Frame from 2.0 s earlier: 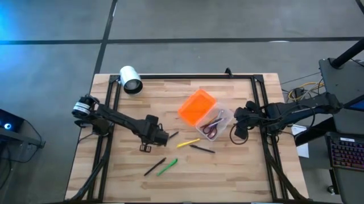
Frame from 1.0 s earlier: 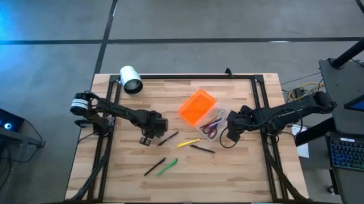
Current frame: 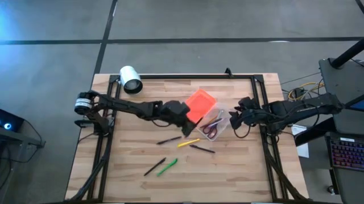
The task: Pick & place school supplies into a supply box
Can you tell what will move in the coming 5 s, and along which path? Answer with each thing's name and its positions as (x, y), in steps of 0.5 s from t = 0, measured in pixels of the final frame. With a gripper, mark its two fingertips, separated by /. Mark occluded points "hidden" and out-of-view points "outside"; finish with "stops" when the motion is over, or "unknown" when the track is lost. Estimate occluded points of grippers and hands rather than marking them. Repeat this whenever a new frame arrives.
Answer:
black pen: (195, 126) (220, 119) (211, 120) stops
black pen: (169, 140) (169, 140) (169, 140) (169, 140) (169, 140) (169, 140) (169, 140) (173, 138) (192, 126) (211, 119) (214, 118)
robot's left gripper: (196, 125)/(196, 125) (220, 119)/(221, 119) (213, 117)/(215, 118) (190, 132)/(191, 135) (175, 142)/(176, 146) (170, 139)/(171, 142) (168, 138)/(169, 141) (168, 139)/(168, 139) (186, 131)/(186, 131) (212, 112)/(212, 112) (211, 119)/(212, 120)
robot's right gripper: (230, 112)/(234, 108) (239, 108)/(243, 105) (242, 109)/(245, 105) (240, 111)/(243, 107) (234, 113)/(238, 109) (234, 113)/(238, 109) (234, 113)/(237, 109) (234, 113)/(238, 109) (234, 112)/(238, 108) (234, 110)/(238, 106) (236, 108)/(239, 104)

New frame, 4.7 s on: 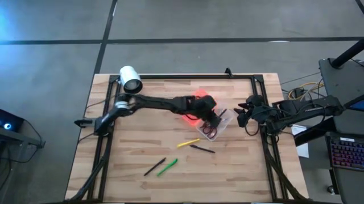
black pen: (219, 117) (211, 118) stops
black pen: (202, 149) (202, 149) (202, 149) (202, 149) (202, 149) (202, 149) (202, 149) (202, 149) (202, 140) (213, 119) hidden
robot's left gripper: (217, 117)/(217, 118) (212, 115)/(214, 117) (194, 126)/(196, 130) (186, 139)/(188, 142) (174, 138)/(176, 142) (167, 138)/(169, 142) (167, 139)/(168, 142) (167, 139)/(168, 142) (167, 137)/(169, 140) (167, 137)/(169, 141) (162, 144)/(164, 146)
robot's right gripper: (234, 109)/(238, 105) (236, 108)/(239, 104) (234, 115)/(237, 110) (232, 125)/(234, 120) (229, 143)/(230, 137) (217, 155)/(218, 150) (207, 153)/(209, 147) (203, 152)/(204, 149) (197, 143)/(197, 142) (216, 122)/(216, 122) (218, 120)/(216, 116)

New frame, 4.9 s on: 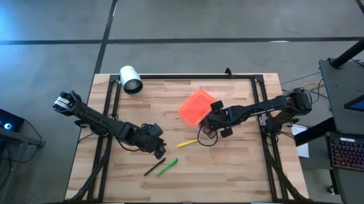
black pen: (155, 167) (155, 167) (155, 167) (155, 167) hidden hidden (211, 117) (213, 120) stops
robot's left gripper: (164, 141)/(166, 144) (155, 155)/(157, 157) (153, 163)/(155, 166) (155, 164)/(157, 166) (165, 154)/(165, 155) (197, 128)/(197, 128) (215, 114)/(215, 114) (209, 118)/(211, 120) (187, 133)/(189, 137) (168, 156)/(170, 159) (164, 167)/(166, 170)
robot's right gripper: (217, 120)/(216, 117) (217, 122)/(217, 114) (216, 125)/(217, 115) (216, 125)/(217, 115) (214, 111)/(219, 102) (239, 100)/(246, 95) (244, 103)/(252, 99) (244, 105)/(251, 100) (231, 117)/(236, 110) (221, 126)/(224, 119) (212, 130)/(215, 122)

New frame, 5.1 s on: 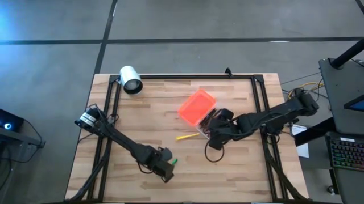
green pen: (167, 167) (167, 167) (168, 167) (171, 164) (186, 146) (202, 128) (213, 118) (213, 121) stops
robot's left gripper: (163, 167)/(166, 170) (165, 169)/(167, 171) (163, 167)/(165, 170) (162, 166)/(162, 167) (174, 151)/(174, 151) (203, 127)/(203, 128) (209, 119)/(212, 121) (195, 122)/(197, 125) (180, 135)/(181, 139) (173, 135)/(175, 139) (167, 136)/(169, 138)
robot's right gripper: (211, 131)/(214, 123) (210, 129)/(213, 121) (210, 127)/(213, 119) (210, 122)/(213, 114) (222, 106)/(228, 100) (234, 105)/(241, 99) (236, 107)/(243, 102) (230, 113)/(236, 106) (224, 118)/(228, 111) (206, 133)/(208, 125) (192, 141)/(191, 133)

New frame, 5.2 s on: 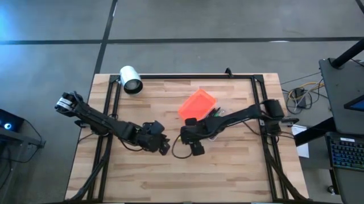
yellow pen: (187, 137) (187, 137) (188, 135) hidden (214, 124) (216, 127) (218, 130) stops
robot's left gripper: (167, 137)/(170, 139) (167, 139)/(169, 142) (167, 138)/(169, 141) (167, 138)/(169, 141) (167, 137)/(170, 140) (167, 135)/(170, 137) (171, 123)/(174, 125) (174, 105)/(177, 106) (178, 105)/(181, 105) (182, 107)/(185, 107) (186, 105)/(187, 105)
robot's right gripper: (190, 143)/(188, 135) (189, 140)/(188, 134) (189, 136)/(189, 135) (190, 124)/(190, 124) (217, 120)/(217, 119) (217, 120)/(218, 114) (225, 107)/(230, 102) (230, 118)/(236, 116) (234, 129)/(238, 127) (234, 130)/(236, 129) (235, 132)/(237, 131)

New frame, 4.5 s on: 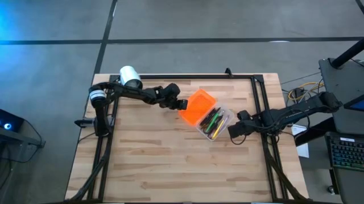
black pen: (208, 117) (210, 118) (211, 118) (211, 118) (212, 119) (216, 120) (215, 120) hidden hidden hidden hidden
black pen: (209, 117) (211, 118) (212, 118) (212, 119) (213, 119) (217, 121) (216, 120) hidden hidden hidden hidden
black pen: (213, 117) (215, 118) (216, 118) (216, 118) (217, 119) (221, 120) (220, 120) hidden hidden hidden hidden
black pen: (214, 121) (216, 122) (217, 122) (217, 122) (218, 123) (222, 124) (221, 124) hidden hidden hidden hidden
green pen: (213, 122) (215, 123) (216, 123) (216, 123) (217, 124) (221, 125) (220, 124) hidden hidden hidden hidden
yellow pen: (218, 130) (220, 131) (221, 131) (221, 131) (223, 131) (227, 133) (226, 131) hidden hidden hidden hidden
clear supply box with orange lid: (206, 115) (208, 115) (209, 116) (209, 116) (210, 116) (215, 117) (219, 119) (219, 122) (219, 121) (218, 121) (213, 128)
red-handled scissors: (213, 126) (215, 127) (216, 127) (216, 127) (217, 128) (221, 129) (221, 128) hidden hidden hidden hidden
robot's left gripper: (182, 107)/(185, 107) (186, 105)/(187, 105) (183, 101)/(184, 102) (184, 107)/(184, 107) (187, 106)/(187, 106) (195, 106)/(195, 106) (208, 107)/(208, 107) (210, 117)/(210, 117) (211, 118)/(211, 118) (212, 119)/(212, 119) (211, 131)/(211, 131)
robot's right gripper: (234, 130)/(236, 129) (235, 132)/(237, 131) (237, 133)/(238, 133) (235, 134)/(235, 134) (235, 132)/(235, 132) (232, 133)/(233, 133) (231, 132)/(232, 132) (227, 130)/(227, 130) (232, 136)/(232, 136) (234, 127)/(235, 127) (228, 124)/(228, 124)

